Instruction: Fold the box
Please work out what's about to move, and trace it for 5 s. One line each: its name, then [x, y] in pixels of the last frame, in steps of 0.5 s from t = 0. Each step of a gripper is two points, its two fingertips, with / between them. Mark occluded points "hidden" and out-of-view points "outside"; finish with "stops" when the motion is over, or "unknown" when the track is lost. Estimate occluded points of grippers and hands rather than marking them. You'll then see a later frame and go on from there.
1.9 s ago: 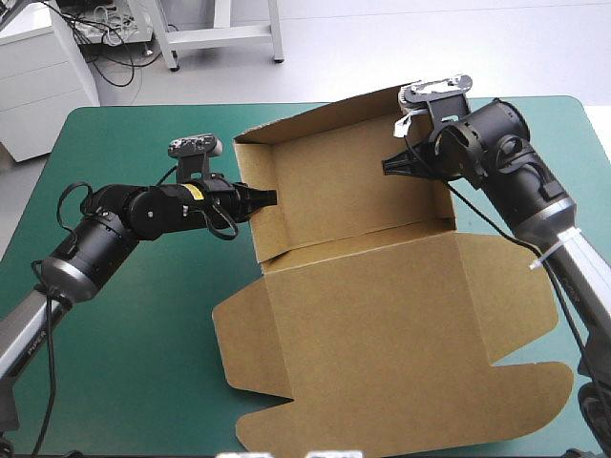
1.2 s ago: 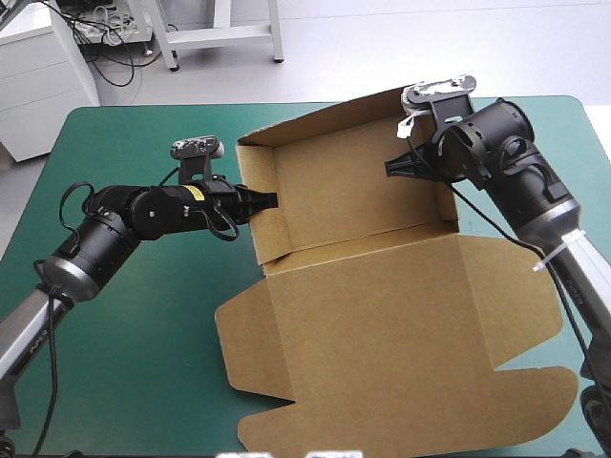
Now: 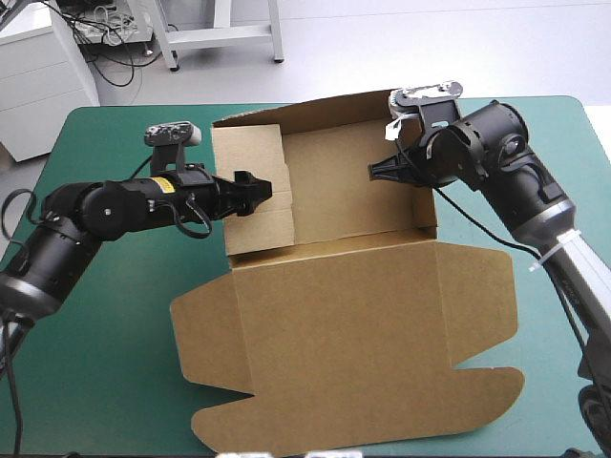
brown cardboard box: [341, 290] [337, 291] [335, 292] [331, 292] [335, 298] [336, 305] [334, 314] [332, 323] stops
left gripper: [243, 195]/[248, 174] [197, 197]/[206, 178] [207, 200]/[215, 180] [230, 196]/[235, 178] [232, 200]/[237, 191] [235, 207]/[244, 203] [240, 217]/[259, 216] [244, 228]/[273, 228] [233, 191]/[267, 189] [203, 143]/[237, 139] [171, 183]/[213, 179]
right gripper: [413, 176]/[419, 176] [408, 179]/[413, 179] [406, 179]/[412, 179] [404, 179]/[410, 179] [409, 186]/[415, 186] [407, 197]/[419, 196] [394, 215]/[420, 213] [380, 233]/[422, 229] [378, 213]/[430, 211] [384, 185]/[448, 182] [391, 193]/[454, 191]

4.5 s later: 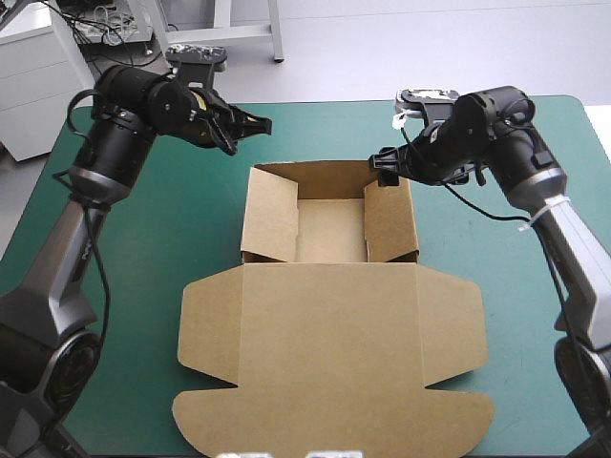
brown cardboard box: [332, 323] [332, 323] [332, 323] [333, 323] [336, 321] [398, 253] [539, 234] [564, 270] [570, 277] stops
left gripper: [203, 142]/[238, 138] [172, 182]/[213, 178] [110, 274]/[163, 271] [71, 338]/[132, 335] [66, 356]/[129, 354] [65, 363]/[128, 361] [65, 363]/[128, 361] [58, 369]/[121, 368] [53, 371]/[115, 369] [52, 371]/[115, 369] [55, 363]/[116, 361]
right gripper: [384, 185]/[448, 182] [391, 193]/[454, 190] [387, 213]/[440, 210] [388, 225]/[424, 223] [398, 224]/[413, 224] [474, 161]/[480, 161] outside outside outside outside outside

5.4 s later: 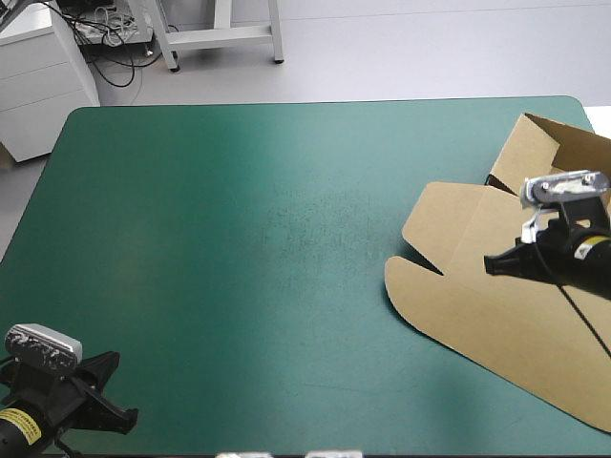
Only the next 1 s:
left gripper: [57, 354]/[118, 353] [64, 351]/[128, 353] [56, 367]/[123, 362]
right gripper: [518, 239]/[592, 245] [523, 298]/[604, 302] [525, 341]/[609, 348]

